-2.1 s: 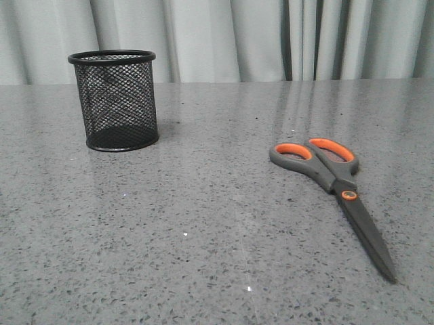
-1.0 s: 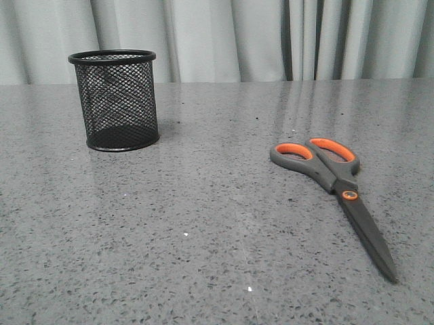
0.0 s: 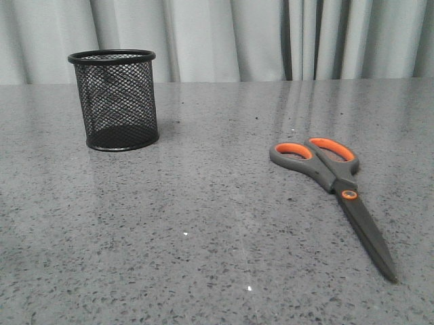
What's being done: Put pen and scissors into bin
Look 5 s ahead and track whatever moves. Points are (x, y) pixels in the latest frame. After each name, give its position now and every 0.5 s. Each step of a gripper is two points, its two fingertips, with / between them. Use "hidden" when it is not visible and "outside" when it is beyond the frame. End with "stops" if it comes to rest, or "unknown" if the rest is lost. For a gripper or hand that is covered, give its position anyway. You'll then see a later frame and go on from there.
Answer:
pink pen: hidden hidden hidden hidden (8, 8) (92, 24) (117, 73) (118, 87) stops
gray and orange scissors: (338, 187) (338, 187) (338, 187) (338, 187) (338, 187) (338, 187) (338, 187) (338, 187) (338, 187) (338, 187) (284, 139)
robot's left gripper: outside outside outside outside outside outside (135, 26)/(150, 22) outside outside stops
robot's right gripper: outside outside outside outside outside outside outside outside (319, 113)/(365, 109) (309, 193)/(358, 183) (317, 192)/(338, 187)

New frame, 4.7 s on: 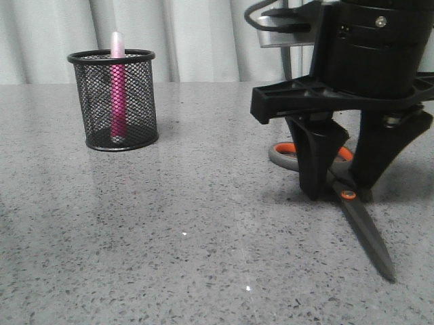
pink pen: (118, 87) (118, 87) (118, 87) (108, 86) (102, 85) (105, 86) stops
gray and orange scissors: (338, 187) (245, 105) (152, 23) (124, 30) (118, 52) (119, 58) stops
robot's right gripper: (312, 199)/(353, 191) (273, 112)/(293, 109) outside (109, 24)/(126, 27) (99, 46)/(129, 48) outside outside outside stops

